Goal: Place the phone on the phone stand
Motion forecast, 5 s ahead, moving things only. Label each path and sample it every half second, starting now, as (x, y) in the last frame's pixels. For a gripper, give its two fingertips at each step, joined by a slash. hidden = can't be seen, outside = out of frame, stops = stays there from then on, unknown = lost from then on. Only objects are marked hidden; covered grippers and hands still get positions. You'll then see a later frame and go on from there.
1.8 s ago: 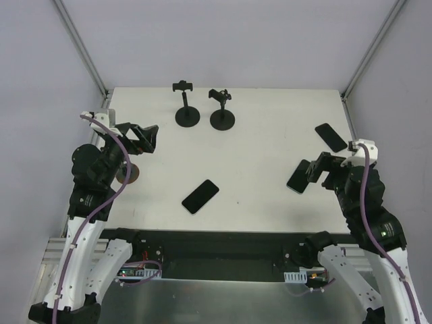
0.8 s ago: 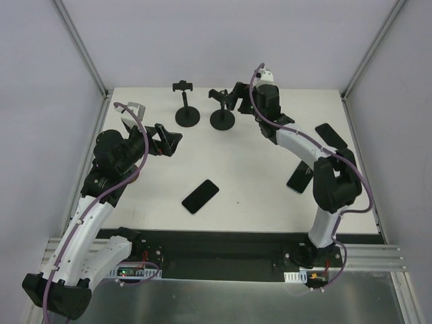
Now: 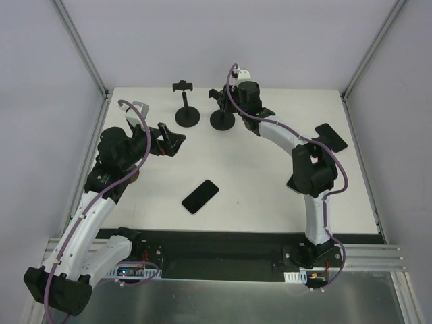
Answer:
black phone: (200, 196) (200, 196) (200, 196) (200, 196) (200, 196) (200, 196) (200, 196) (200, 196) (203, 199) (207, 194) (210, 192)
black clamp phone stand with round base: (221, 111) (217, 117) (208, 136) (205, 143) stops
robot's left gripper: (163, 129)/(185, 135) (164, 130)/(185, 135) (166, 131)/(187, 136) (176, 135)/(197, 142) (187, 181)/(207, 191) (189, 191)/(208, 204) (189, 195)/(206, 208) (191, 197)/(203, 207) (195, 198)/(206, 210) (198, 190)/(209, 203) (198, 189)/(209, 202)
robot's right gripper: (219, 101)/(225, 100) (216, 107)/(221, 105) (207, 130)/(209, 127) (206, 137)/(216, 122) (229, 124)/(242, 112) (239, 122)/(253, 111) (239, 122)/(253, 110) (241, 120)/(256, 109) (262, 113)/(281, 113) (262, 151)/(276, 158) (225, 166)/(232, 173)

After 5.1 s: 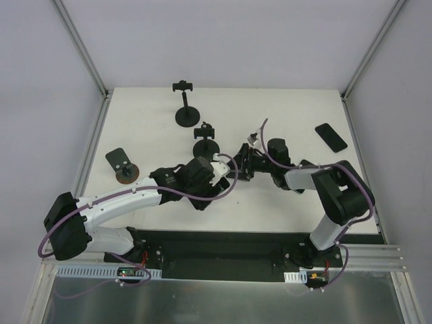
black phone: (210, 192) (211, 191) (214, 189) (216, 181) (220, 177) (218, 176) (220, 181) (225, 196) (226, 199) (223, 195) (219, 193)
robot's left gripper: (199, 188)/(210, 201) (200, 187)/(210, 200) (198, 185)/(211, 200) (186, 178)/(207, 184) (208, 183)/(218, 186) (213, 179)/(216, 180) (216, 182)/(216, 182) (220, 195)/(220, 196) (222, 199)/(222, 200) (222, 182)/(224, 186) (221, 178)/(222, 179)
robot's right gripper: (221, 168)/(226, 175) (213, 176)/(213, 178) (214, 178)/(214, 178) (223, 170)/(223, 170) (228, 170)/(228, 171) (227, 168)/(227, 168) (225, 186)/(225, 182) (235, 207)/(235, 199) (231, 212)/(231, 212) (226, 205)/(226, 204) (222, 200)/(225, 188)

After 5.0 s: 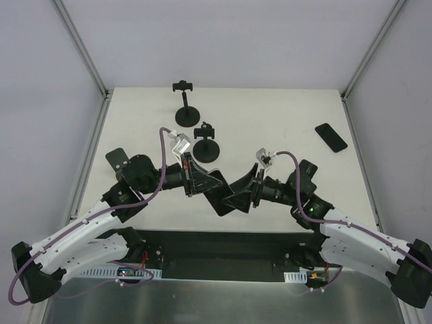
black phone: (219, 193) (162, 158) (165, 137) (166, 143) (170, 144) (185, 149) (201, 158) (209, 158) (209, 159) (206, 159) (201, 154)
black clamp phone stand with round base: (206, 144) (206, 144) (206, 144) (205, 144) (204, 144) (204, 146) (197, 161) (193, 172) (193, 174) (193, 173) (194, 164)
robot's left gripper: (221, 178)/(221, 179) (161, 145)/(162, 145) (167, 123)/(168, 123) (160, 127)/(162, 128) (170, 131)/(171, 131) (189, 137)/(190, 138) (207, 151)/(207, 152) (214, 151)/(214, 152) (215, 151)/(215, 152) (212, 151)/(212, 152) (202, 146)/(203, 147)
robot's right gripper: (221, 199)/(226, 188) (217, 147)/(239, 143) (204, 126)/(222, 124) (210, 136)/(217, 133) (209, 134)/(213, 133) (212, 133)/(213, 133) (209, 146)/(209, 146) (205, 151)/(205, 150) (204, 153)/(204, 153) (204, 153)/(204, 153) (206, 145)/(206, 145)

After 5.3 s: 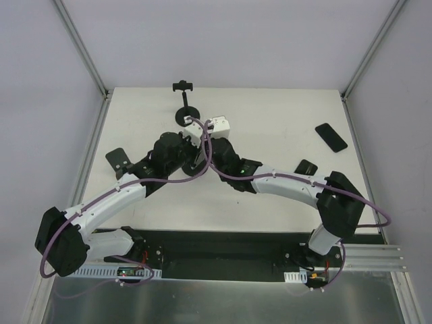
black phone: (198, 151) (189, 146) (176, 140) (165, 133) (159, 131) (161, 138) (160, 137) (148, 134) (130, 133) stops
black clamp phone stand with round base: (195, 159) (179, 142) (188, 129) (193, 128) (194, 130) (190, 129) (170, 128) (161, 132) stops
robot's left gripper: (197, 145)/(198, 146) (182, 138)/(183, 139) (176, 130)/(178, 130) (153, 123)/(155, 123) (158, 124)/(159, 124) (161, 128)/(163, 129) (161, 127)/(162, 128) (144, 124)/(146, 124) (123, 123)/(125, 123) stops
robot's right gripper: (207, 145)/(207, 145) (202, 153)/(207, 152) (197, 145)/(215, 137) (196, 137)/(217, 132) (197, 104)/(212, 98) (195, 113)/(200, 107) (195, 122)/(195, 122) (181, 121)/(195, 115) (164, 102)/(175, 108) (155, 105)/(163, 112) (156, 107)/(161, 113)

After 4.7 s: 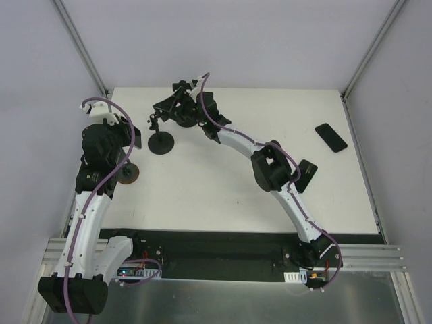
black phone: (132, 133) (132, 133) (133, 133) (134, 134) (140, 133) (144, 132) (150, 132) (161, 134) (165, 136) (166, 136) (170, 138)
black clamp phone stand with round base: (160, 132) (160, 132) (160, 132) (168, 139) (187, 153) (195, 159) stops
robot's left gripper: (125, 123)/(126, 123) (125, 123)/(127, 123) (126, 123)/(128, 123) (127, 123)/(128, 123) (135, 123)/(136, 123) (139, 123)/(141, 123) (145, 123)/(147, 123) (159, 124)/(160, 124) (161, 125)/(163, 125) (162, 125)/(164, 125) (166, 126)/(167, 127)
robot's right gripper: (156, 106)/(163, 112) (154, 107)/(161, 114) (155, 112)/(160, 117) (164, 118)/(167, 122) (192, 138)/(195, 142) (191, 134)/(202, 145) (218, 135)/(234, 128) (216, 139)/(220, 129) (207, 141)/(210, 134) (205, 139)/(207, 133) (202, 137)/(202, 135)

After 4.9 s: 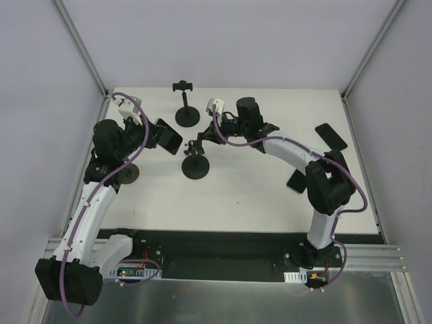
black phone: (167, 136) (186, 145) (205, 154) (212, 148) (211, 147) (203, 150) (199, 150) (193, 142) (176, 139) (144, 126) (121, 113)
black clamp phone stand with round base: (195, 159) (194, 161) (194, 162) (195, 165) (196, 165) (194, 165) (196, 161) (189, 152) (174, 149) (145, 137) (125, 123)
robot's left gripper: (165, 126)/(166, 126) (176, 125)/(177, 125) (209, 151)/(209, 152) (218, 139)/(217, 140) (214, 137)/(214, 139) (208, 141)/(208, 142) (197, 137)/(198, 138) (191, 126)/(192, 127) (182, 129)/(183, 129) (143, 114)/(144, 115) (116, 97)/(117, 98)
robot's right gripper: (202, 137)/(203, 135) (203, 136)/(204, 136) (203, 141)/(204, 141) (204, 142)/(205, 141) (205, 142)/(206, 141) (203, 143)/(204, 142) (206, 142)/(207, 141) (199, 151)/(202, 149) (229, 128)/(244, 122) (223, 140)/(233, 131) (226, 139)/(236, 130)

